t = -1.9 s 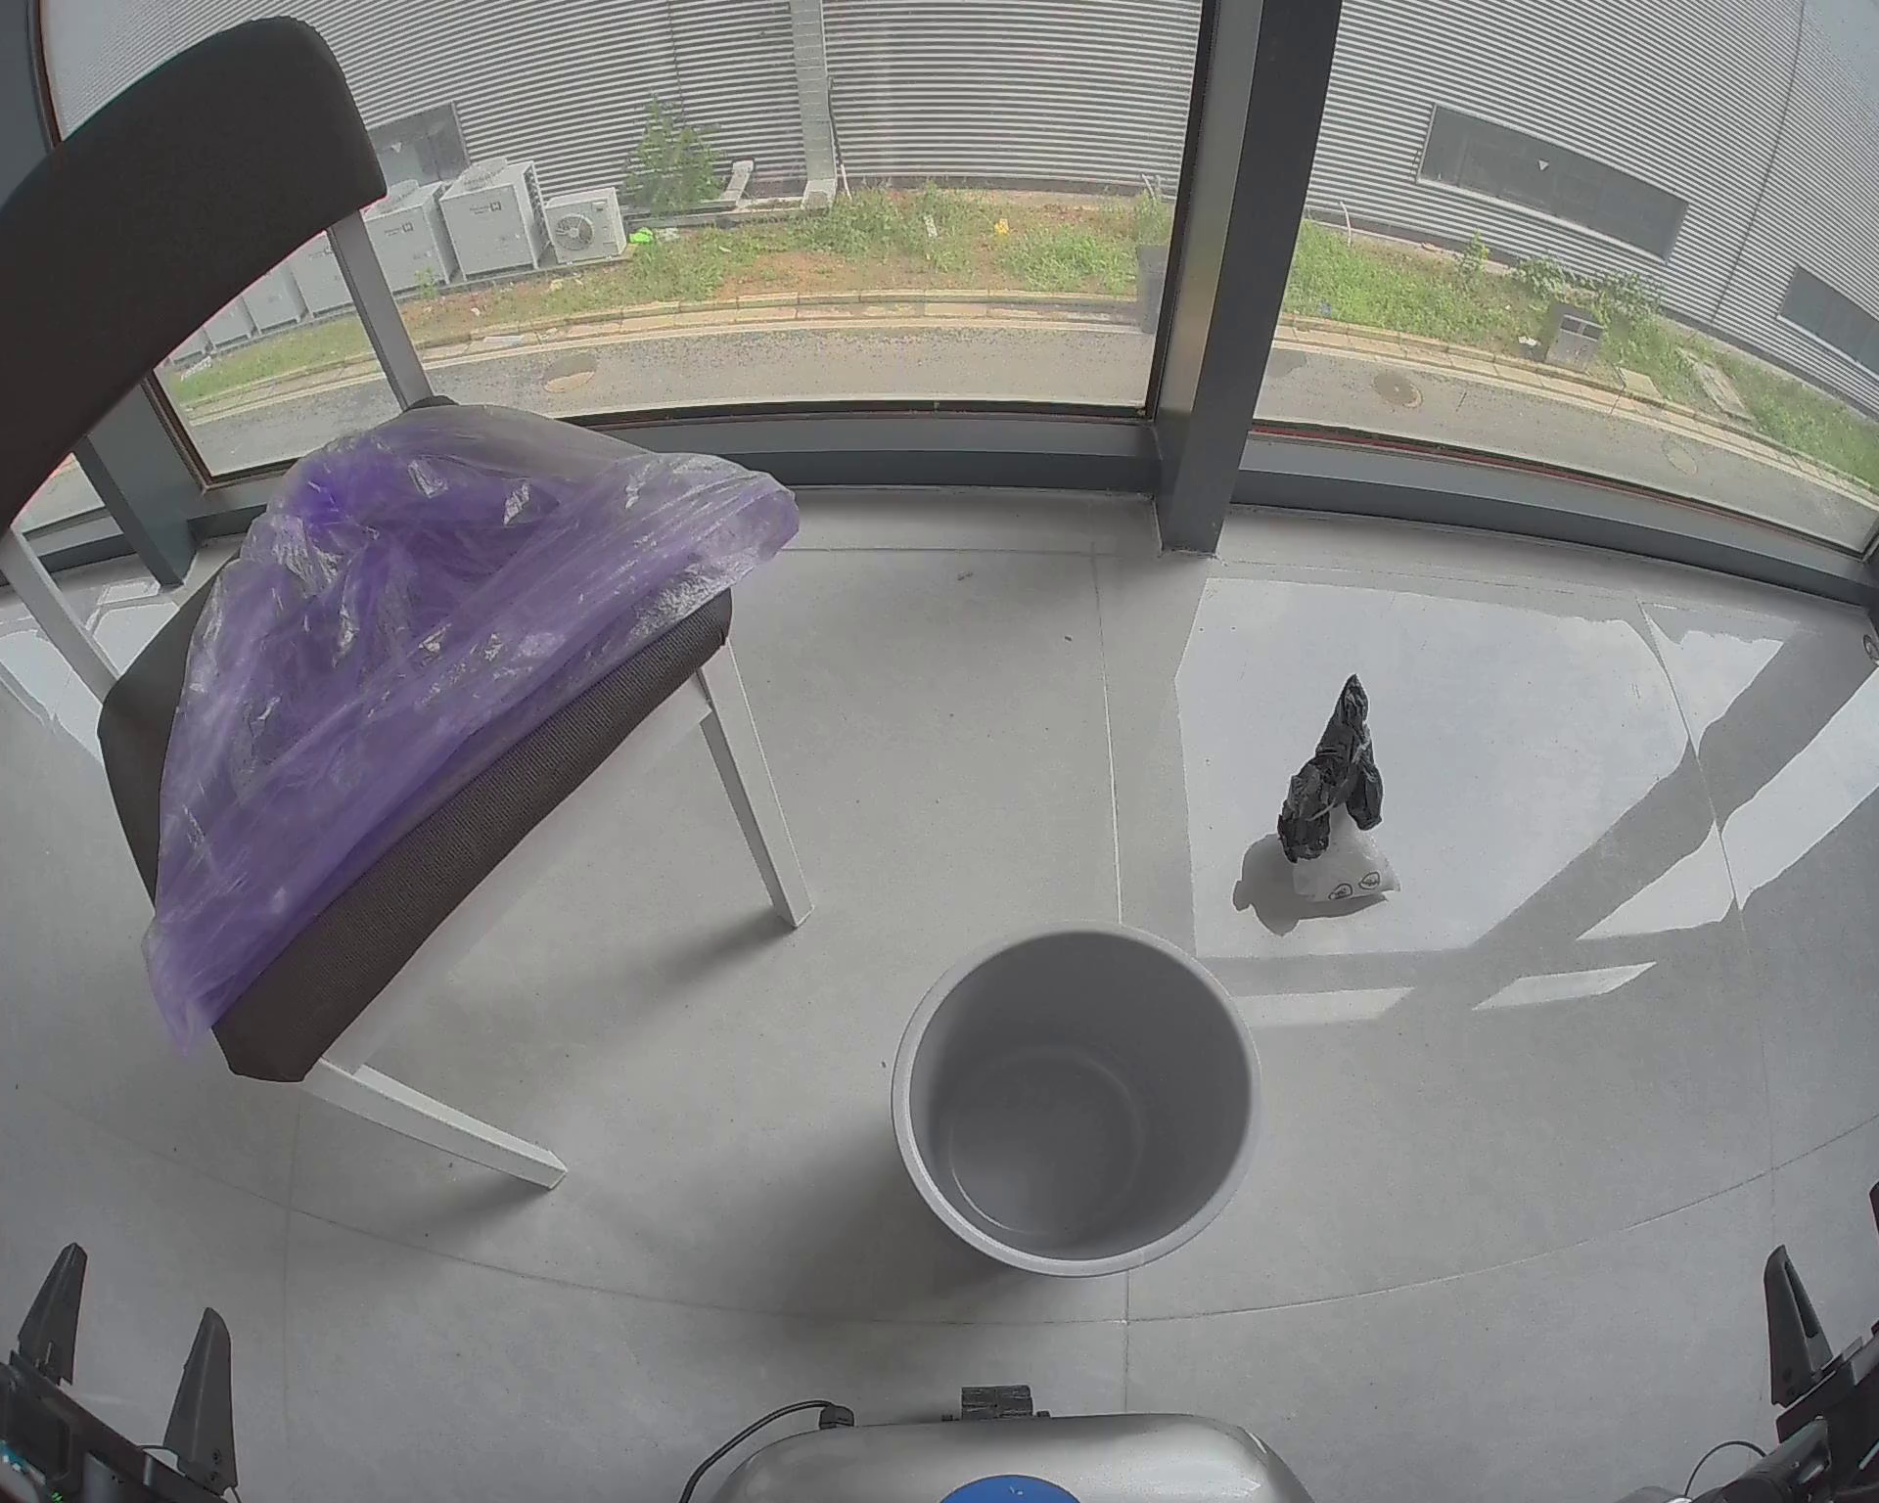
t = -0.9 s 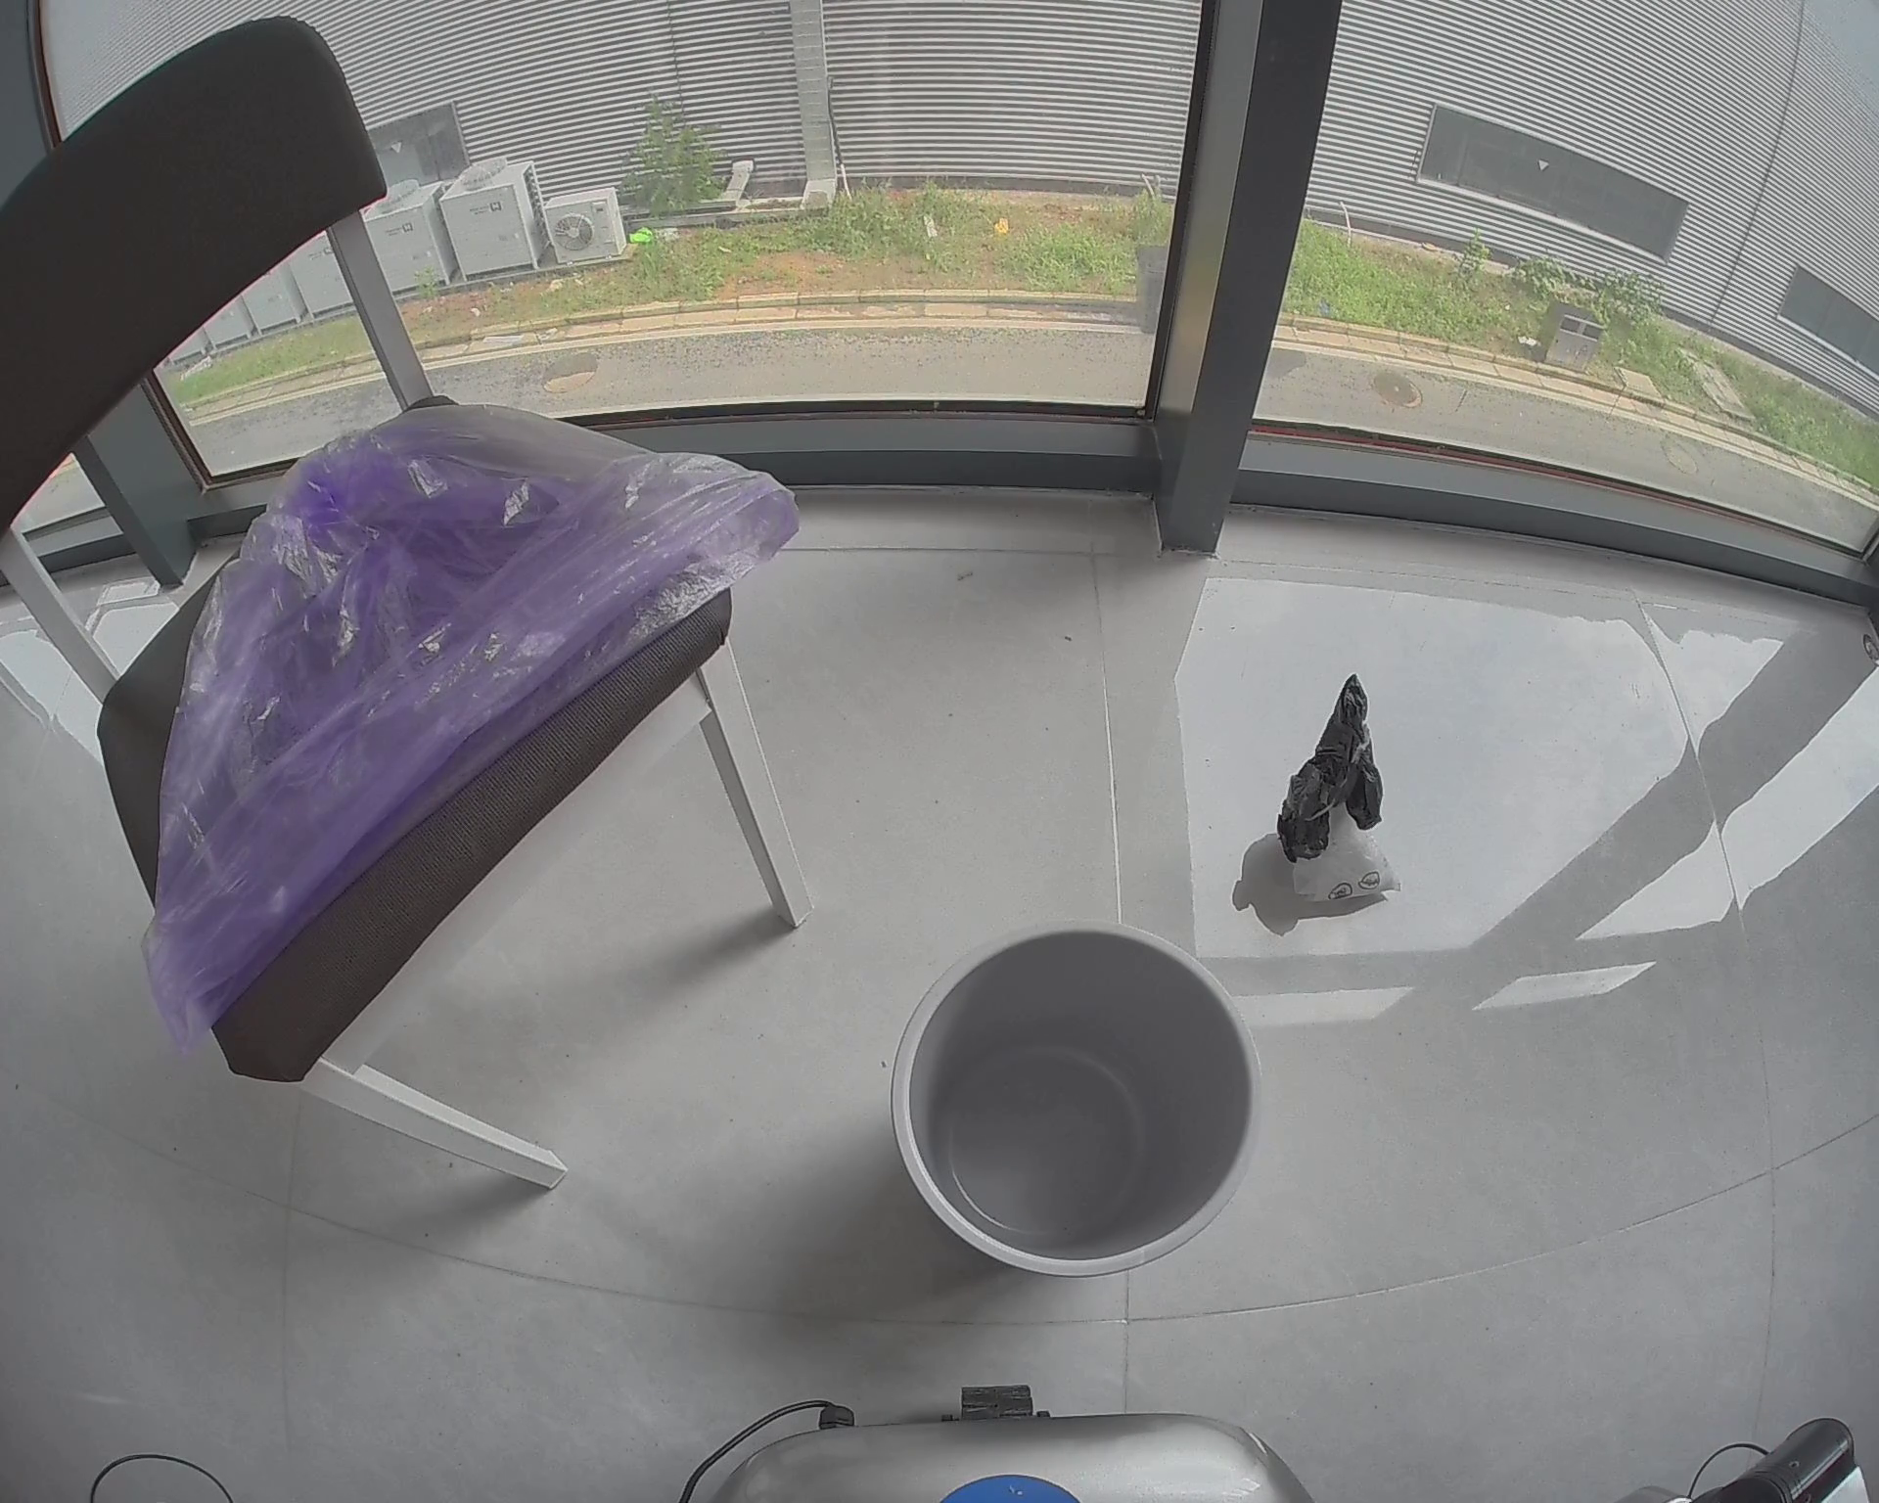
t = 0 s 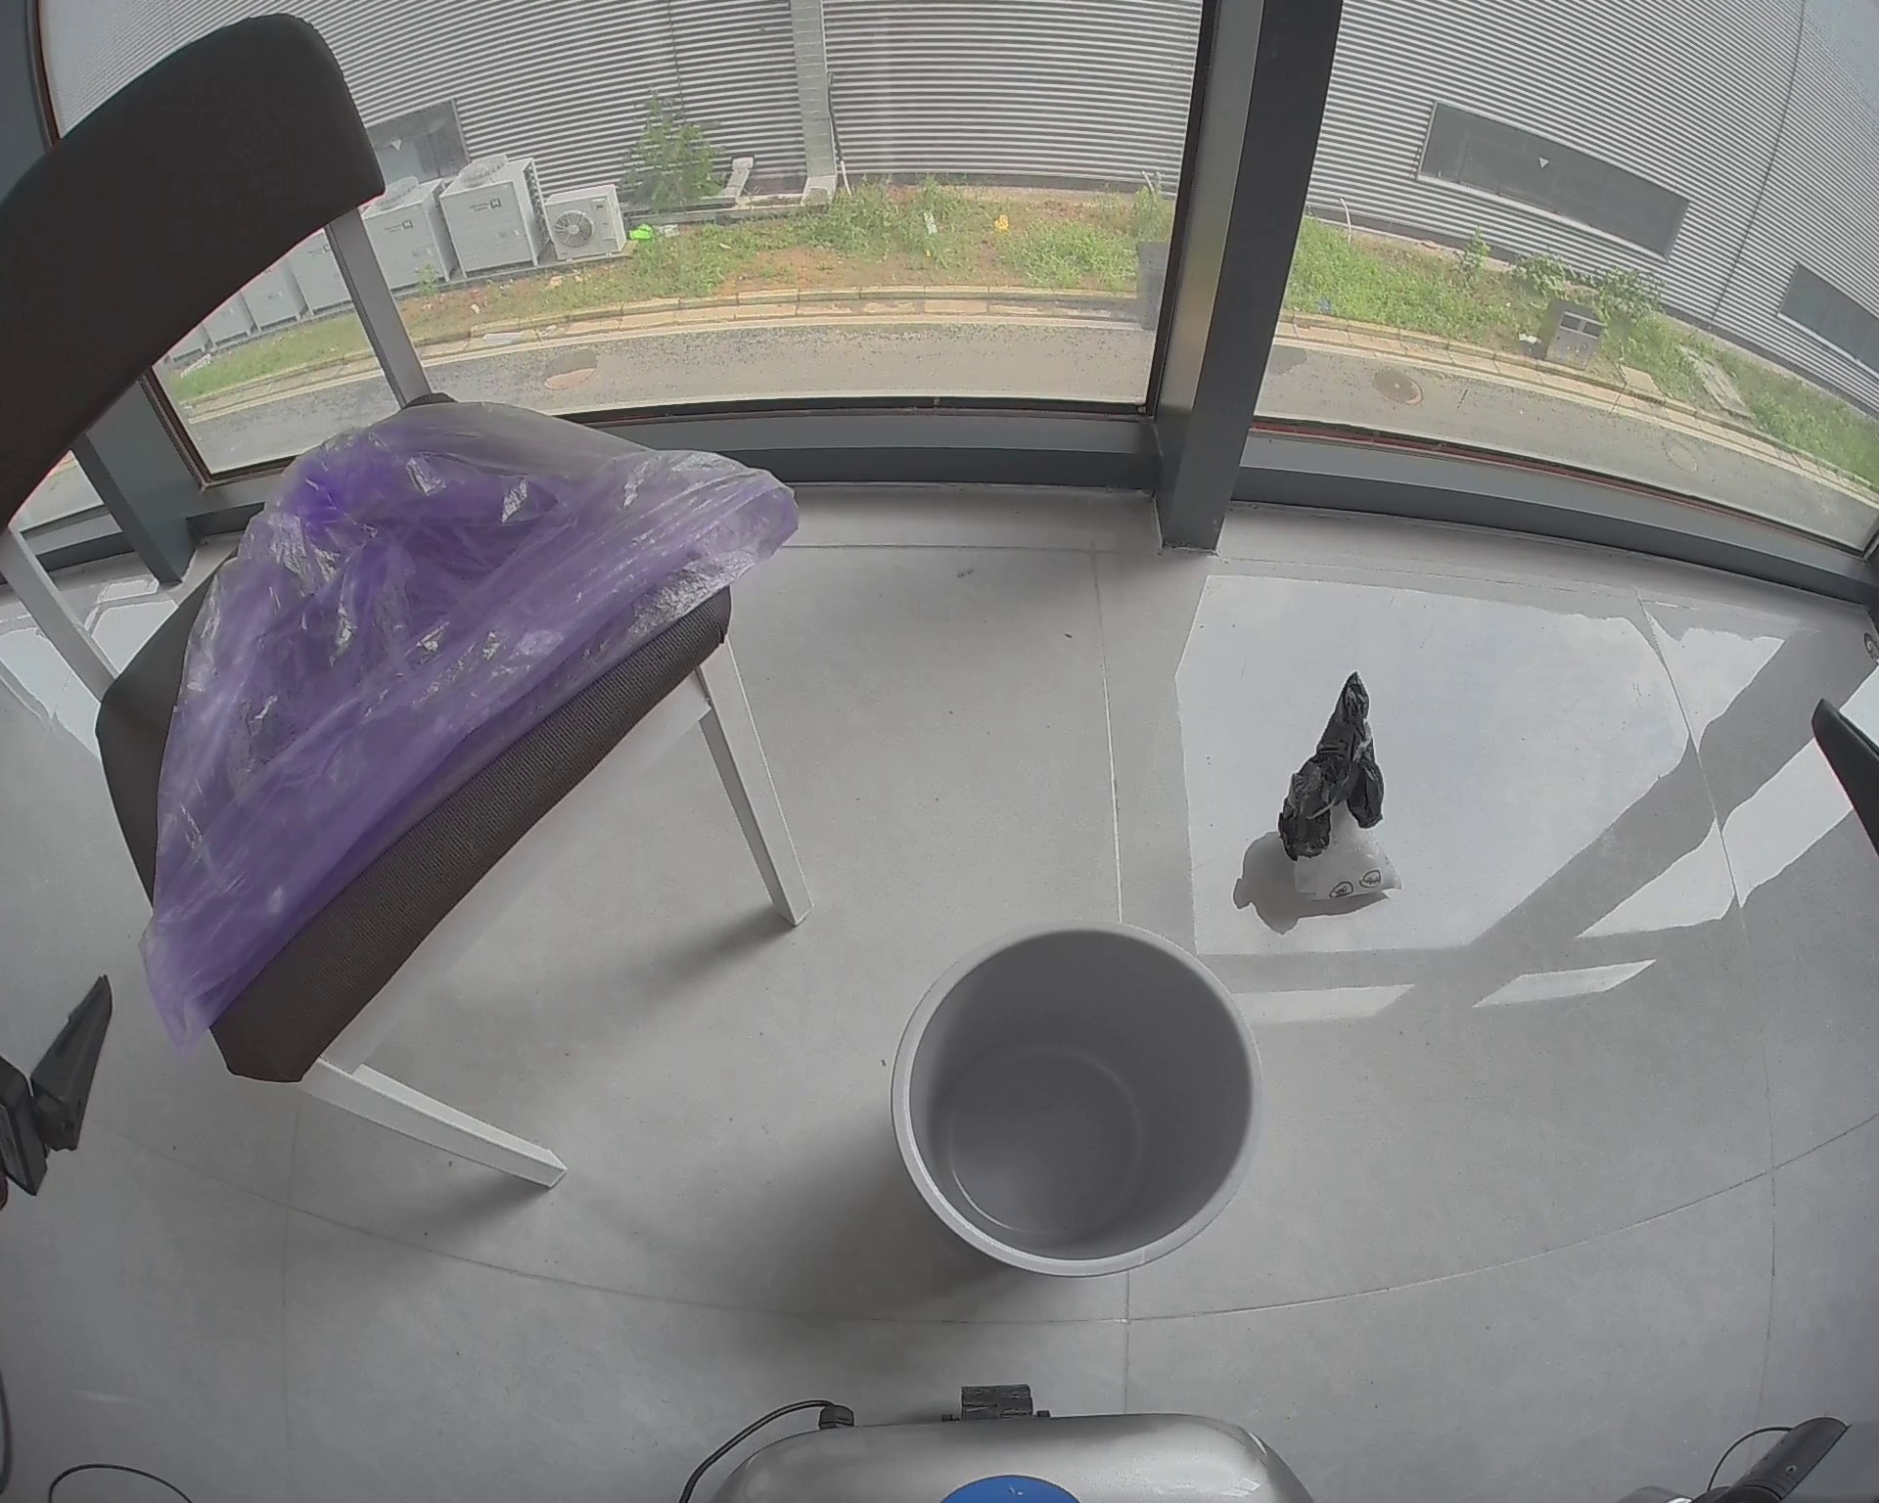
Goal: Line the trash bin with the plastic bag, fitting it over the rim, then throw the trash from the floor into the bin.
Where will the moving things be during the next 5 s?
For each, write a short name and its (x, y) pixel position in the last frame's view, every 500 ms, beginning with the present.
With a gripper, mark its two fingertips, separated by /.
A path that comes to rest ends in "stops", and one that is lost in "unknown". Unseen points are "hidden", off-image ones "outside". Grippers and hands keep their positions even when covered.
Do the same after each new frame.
purple plastic bag: (429, 663) (429, 663) (429, 663) (429, 663) (432, 658) (435, 649) (435, 639) (435, 632) (428, 629) (414, 626) (406, 625)
robot's left gripper: outside/(110, 1001) (57, 928)/(204, 1066) (132, 952)/(270, 1085) (149, 860)/(285, 974) (179, 813)/(310, 928) (161, 759)/(293, 865) (150, 746)/(283, 845) (158, 727)/(290, 823) (211, 765)/(221, 773) (190, 732)/(198, 737) (166, 646)/(173, 650)
robot's right gripper: (1820, 714)/outside (1774, 767)/(1856, 751) (1786, 753)/(1869, 744) (1833, 689)/outside (1842, 664)/outside (1843, 660)/outside (1844, 658)/outside (1845, 656)/outside (1844, 656)/outside (1848, 644)/outside (1812, 646)/(1877, 660)

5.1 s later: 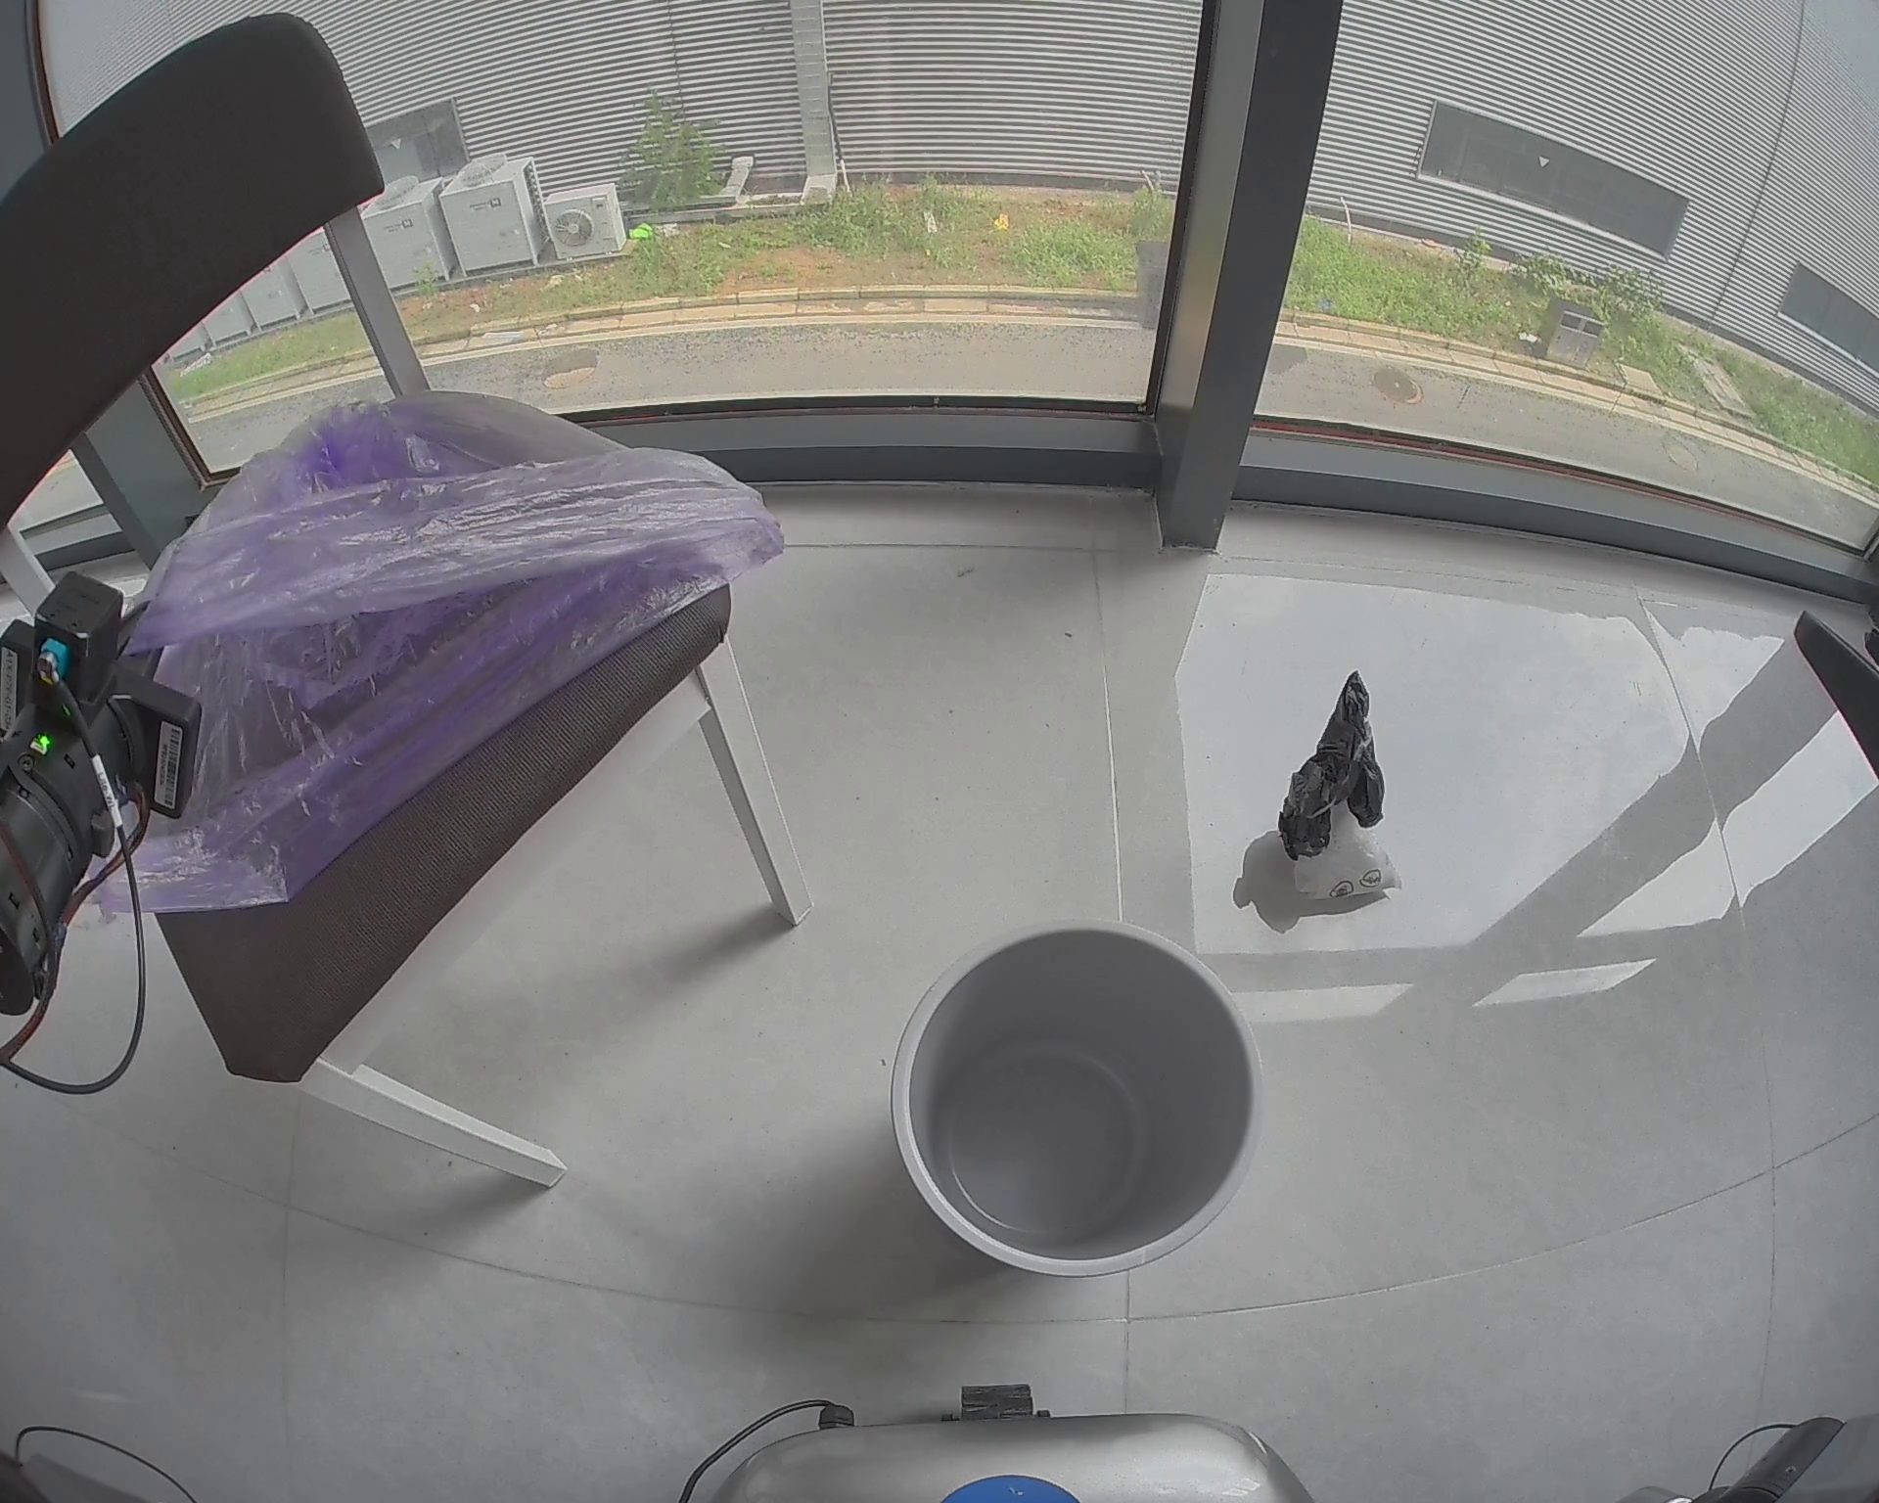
purple plastic bag: (405, 625) (427, 618) (467, 614) (513, 596) (504, 590) (479, 565) (479, 559) (479, 553) (462, 550) (441, 548) (420, 546)
robot's left gripper: (162, 624)/(170, 627) (194, 545)/(203, 548) (265, 465)/(274, 466) (316, 320)/(326, 320) (339, 236)/(350, 235) (349, 192)/(360, 191) (333, 160)/(344, 157) (322, 147)/(333, 144) (316, 140)/(326, 137) (283, 147)/(293, 144) (268, 140)/(278, 137)
robot's right gripper: (1800, 629)/(1866, 647) (1716, 584)/(1803, 628) (1630, 542)/(1728, 602) (1486, 748)/(1608, 742) (1255, 1047)/(1420, 932) (973, 1098)/(1196, 973) (867, 1040)/(1091, 959) (811, 840)/(1026, 847) (729, 807)/(925, 870) (671, 741)/(860, 833) (642, 743)/(831, 831)

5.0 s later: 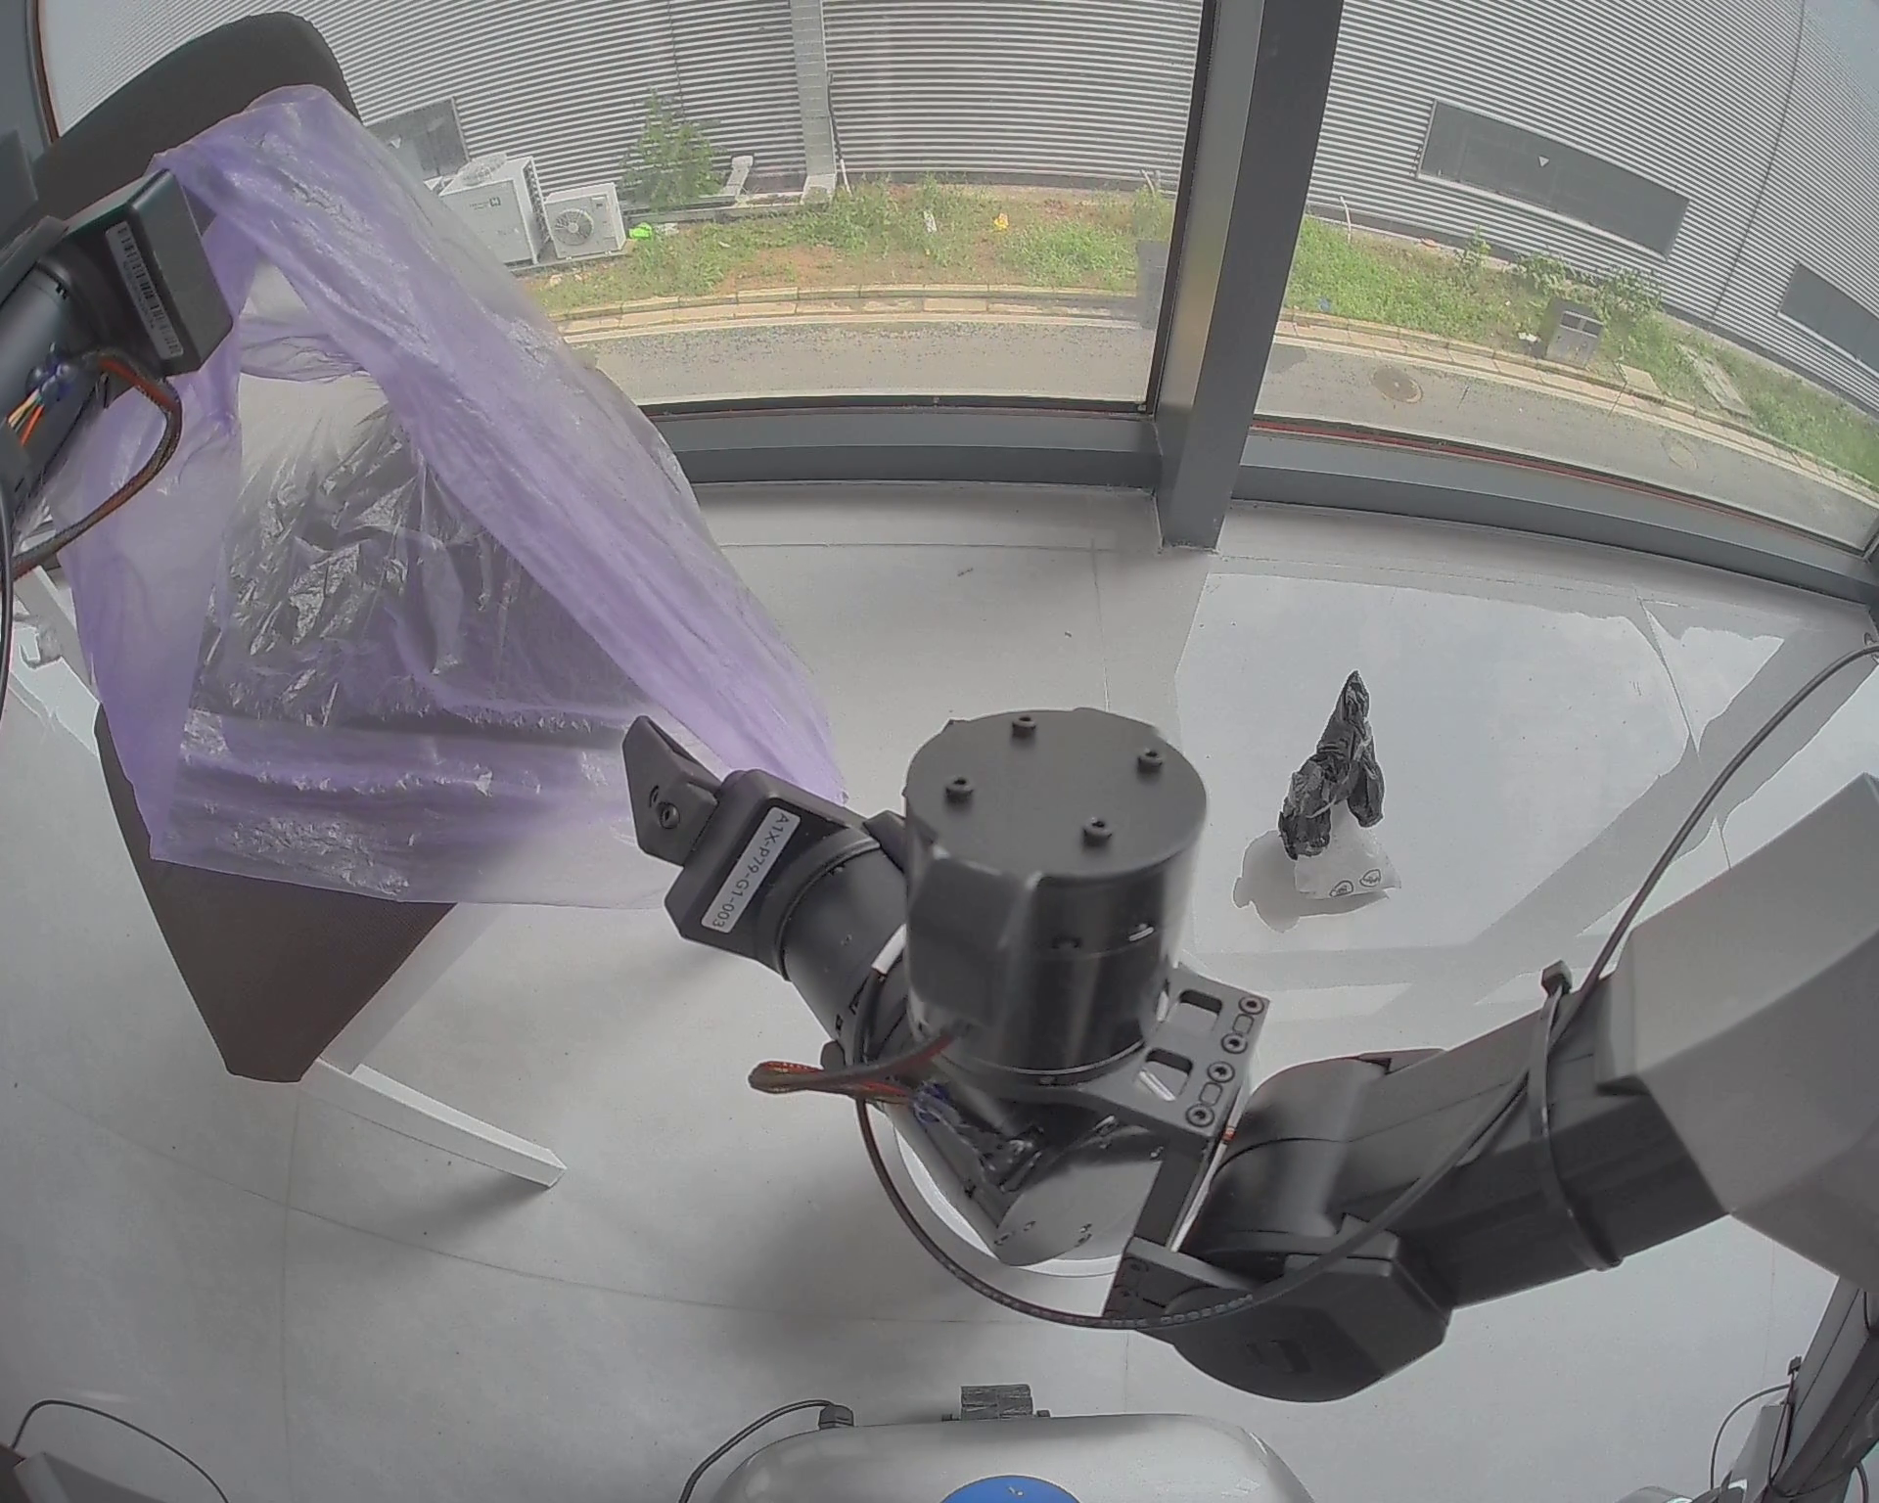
purple plastic bag: (420, 546) (427, 549) (435, 552) (517, 602) (735, 843) (958, 1049) (1133, 1103) (1161, 1151) (1105, 1186) (1073, 1193) (1097, 1211)
robot's left gripper: (268, 140)/(278, 137) (262, 136)/(272, 133) (265, 157)/(276, 154) (244, 231)/(254, 229) (329, 490)/(340, 493) (669, 667)/(683, 675) (938, 781)/(952, 790) (1008, 911)/(1021, 920) (1039, 974)/(1051, 981) (1089, 1021)/(1101, 1028) (1102, 1064)/(1113, 1070)
robot's right gripper: (642, 743)/(831, 831) (671, 768)/(799, 826) (762, 787)/(770, 791) (880, 810)/(890, 812) (1172, 1042)/(1181, 1039) (1447, 1137)/(1453, 1133) (1575, 1151)/(1580, 1147) (1525, 1170)/(1530, 1164) (1366, 1187)/(1373, 1181) (1339, 1245)/(1345, 1239) (1365, 1261)/(1371, 1257)

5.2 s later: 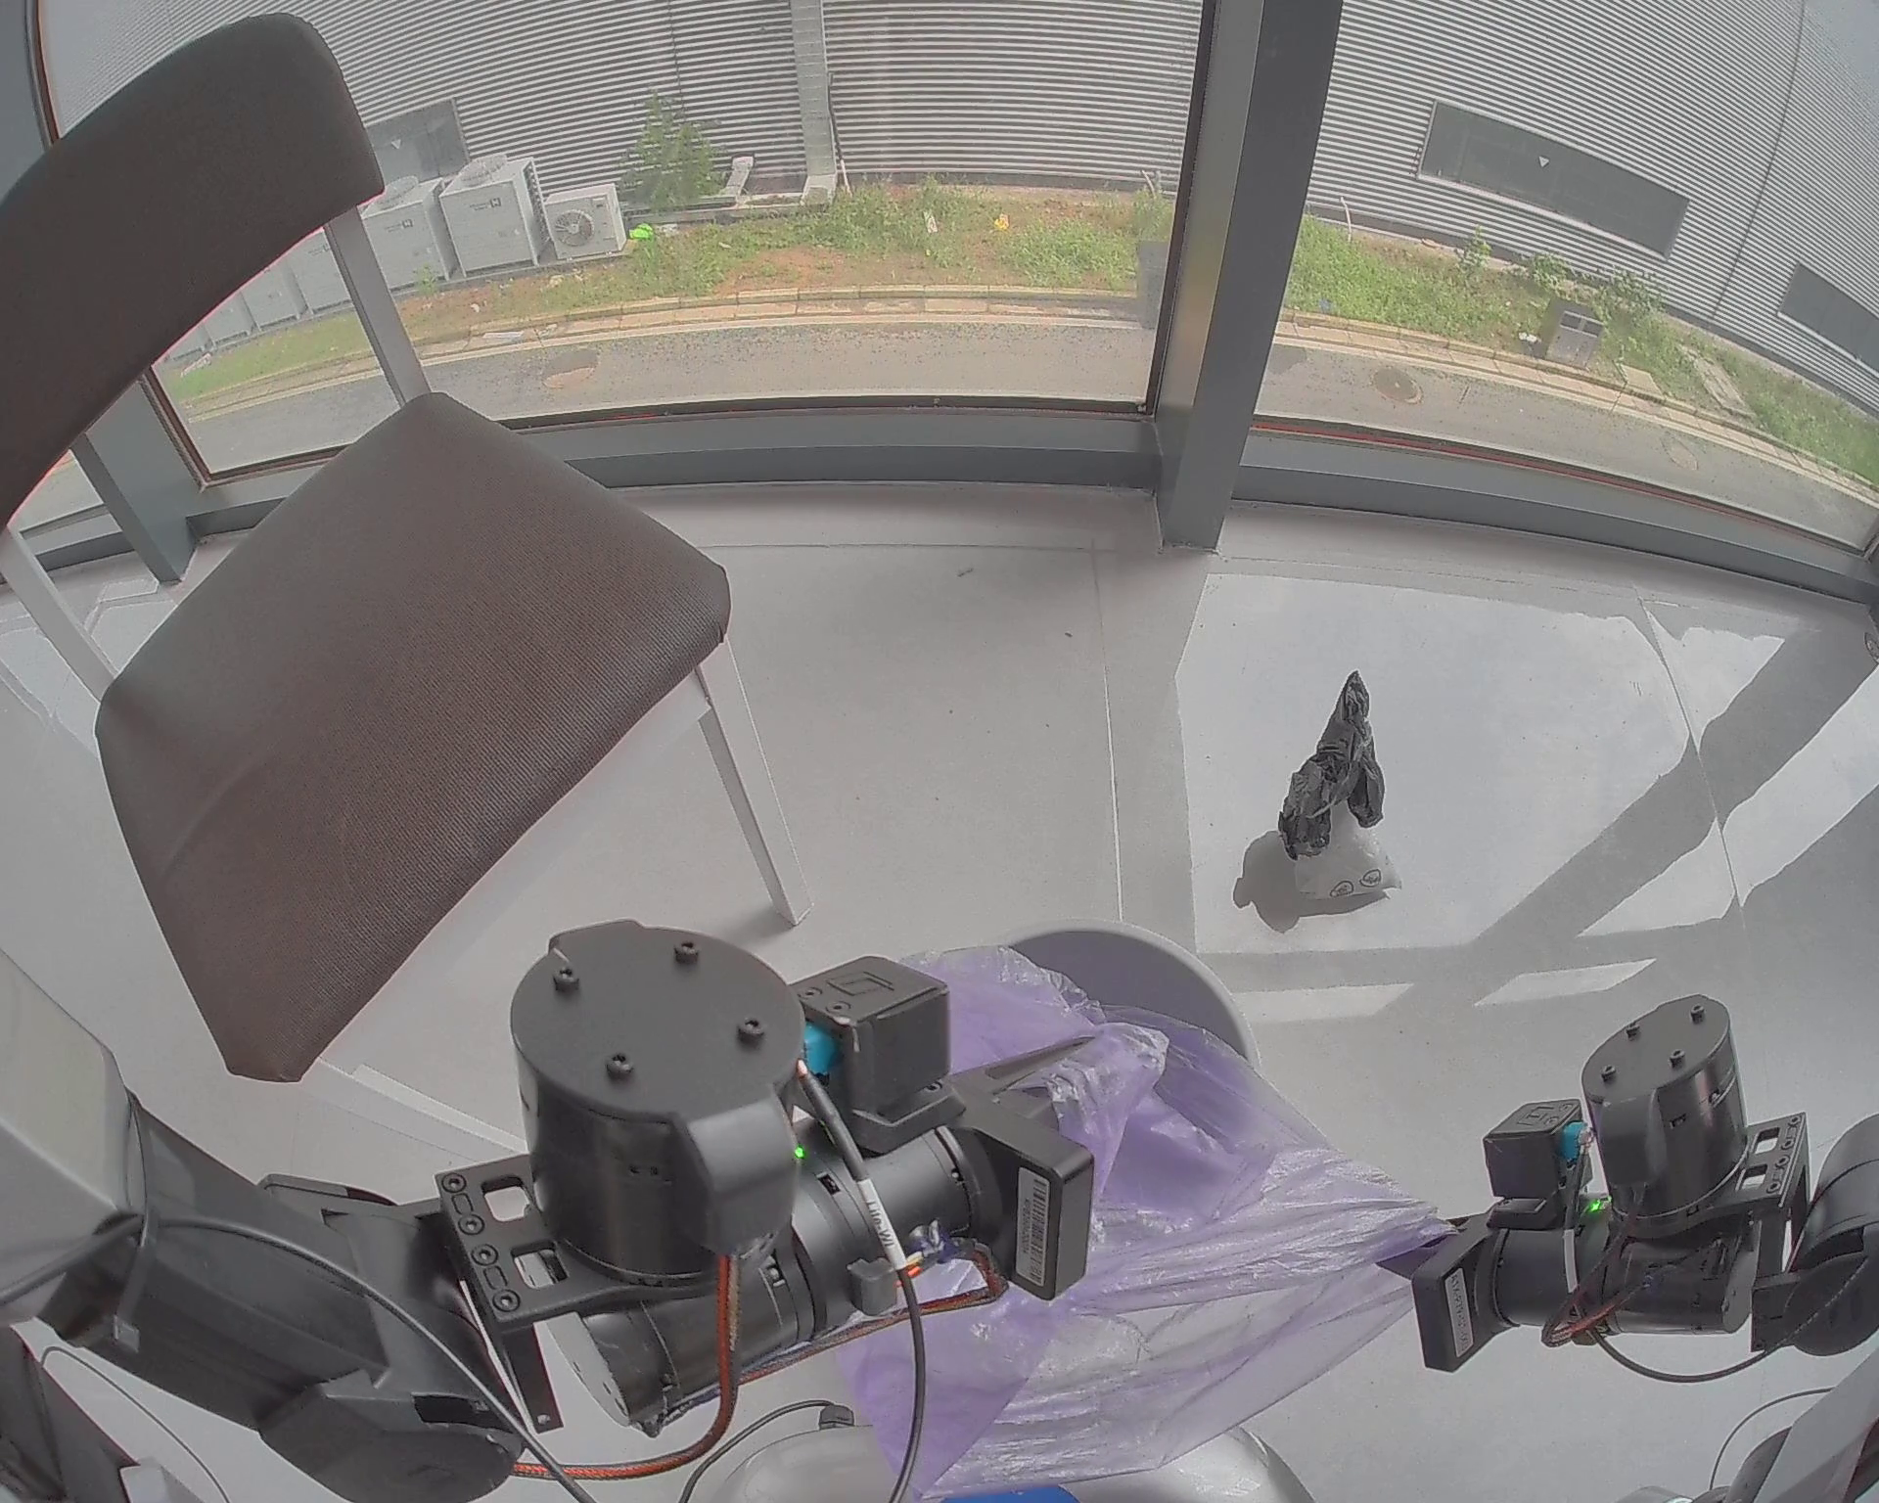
purple plastic bag: (1107, 1218) (1106, 1190) (1104, 1162) (1093, 1138) (1076, 1118) (1101, 1114) (1134, 1125) (1136, 1142) (1124, 1152) (1117, 1146) (1128, 1125)
robot's left gripper: (1104, 1073)/(1115, 1077) (1033, 1043)/(1043, 1047) (956, 962)/(965, 965) (921, 904)/(929, 906) (904, 912)/(913, 914) (945, 865)/(953, 866) (1028, 876)/(1036, 876) (1086, 903)/(1094, 903) (1086, 936)/(1093, 936) (975, 950)/(981, 949) (929, 949)/(936, 949)
robot's right gripper: (1380, 1252)/(1386, 1248) (1398, 1241)/(1404, 1237) (1396, 1222)/(1403, 1218) (1336, 1143)/(1342, 1139) (1295, 1108)/(1302, 1106) (1375, 1114)/(1381, 1112) (1407, 1157)/(1413, 1156) (1396, 1205)/(1402, 1203) (1385, 1211)/(1390, 1209) (1403, 1180)/(1409, 1179) (1416, 1090)/(1422, 1089)

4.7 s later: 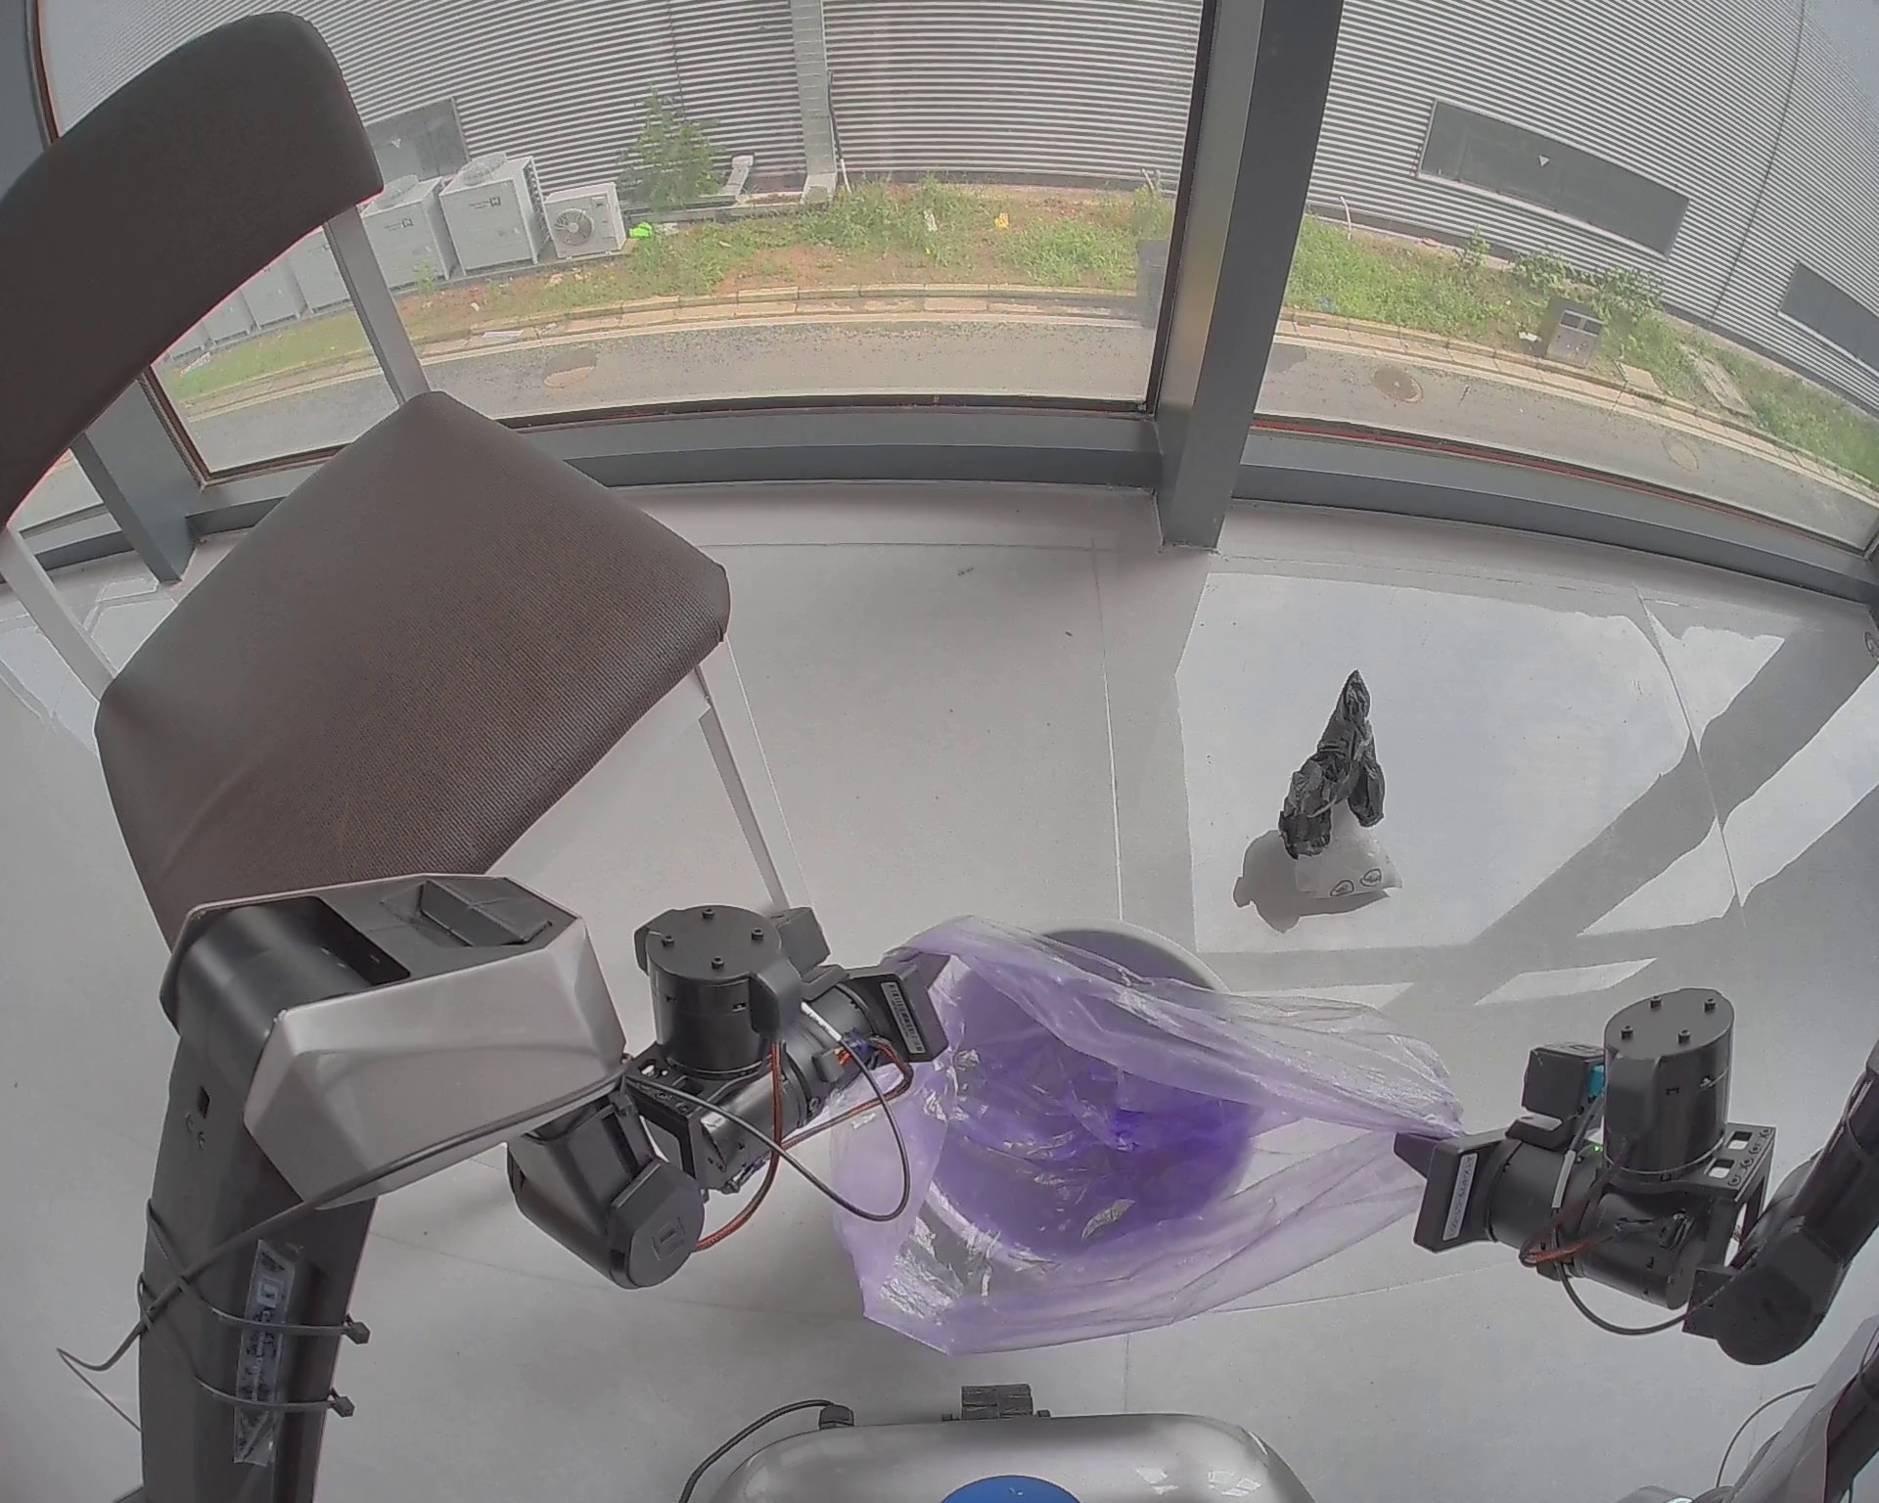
purple plastic bag: (1116, 1139) (1136, 1116) (1161, 1130) (1170, 1143) (1160, 1141) (1157, 1113) (1139, 1089) (1145, 1048) (1145, 1081) (1145, 1113) (1140, 1143)
robot's left gripper: (941, 962)/(947, 961) (954, 936)/(961, 935) (1057, 915)/(1064, 915) (1084, 920)/(1091, 919) (1079, 896)/(1085, 896) (1041, 882)/(1048, 882) (1004, 899)/(1010, 898) (990, 898)/(996, 897) (1024, 917)/(1030, 917) (1040, 919)/(1046, 919) (943, 987)/(950, 987)
robot's right gripper: (1402, 1146)/(1407, 1145) (1427, 1106)/(1432, 1106) (1438, 1194)/(1443, 1192) (1410, 1258)/(1416, 1255) (1387, 1278)/(1392, 1275) (1414, 1203)/(1420, 1201) (1427, 1055)/(1432, 1054) (1449, 974)/(1454, 974) (1466, 1013)/(1471, 1014) (1435, 1119)/(1440, 1118) (1439, 1190)/(1445, 1188)

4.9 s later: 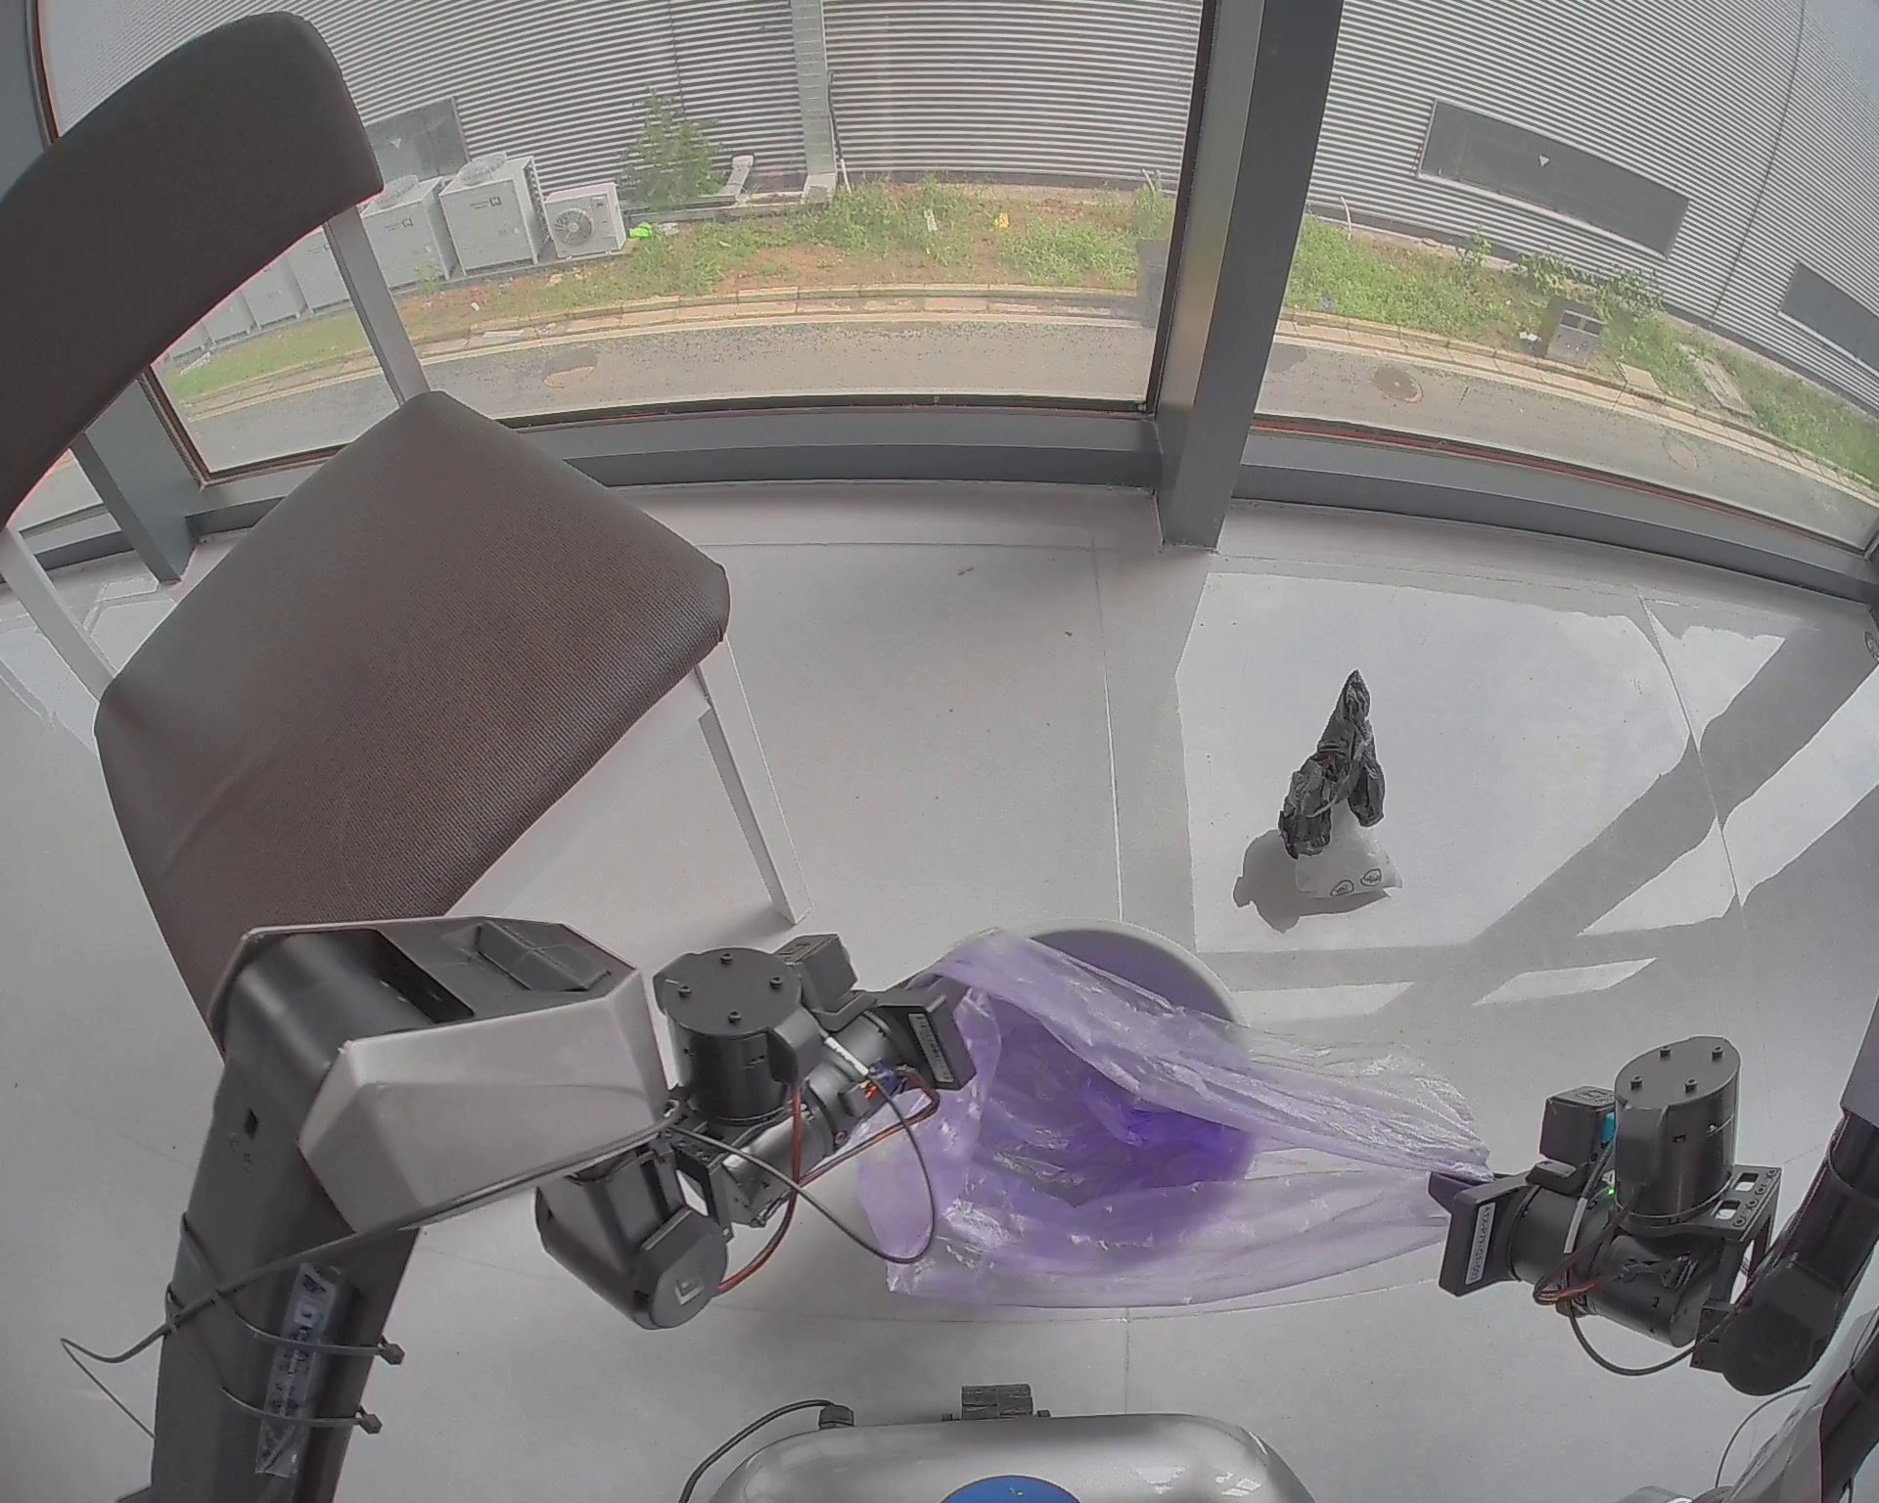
purple plastic bag: (1145, 1139) (1120, 1160) (1108, 1149) (1105, 1118) (1102, 1087) (1099, 1090) (1095, 1116) (1101, 1104) (1118, 1096) (1109, 1095) (1093, 1095)
robot's left gripper: (971, 972)/(978, 972) (857, 1017)/(864, 1017) (843, 1020)/(850, 1020) (864, 1016)/(871, 1016) (905, 953)/(912, 954) (870, 904)/(877, 904) (873, 930)/(880, 930) (933, 930)/(940, 930) (962, 924)/(969, 925) (916, 930)/(922, 930) (893, 931)/(900, 932)
robot's right gripper: (1435, 1185)/(1441, 1184) (1457, 1180)/(1463, 1177) (1473, 1198)/(1479, 1195) (1461, 1242)/(1466, 1239) (1389, 1101)/(1394, 1099) (1374, 1100)/(1379, 1099) (1393, 1153)/(1398, 1152) (1378, 1130)/(1383, 1129) (1418, 1137)/(1424, 1136) (1361, 1125)/(1366, 1123) (1363, 1127)/(1379, 1122)

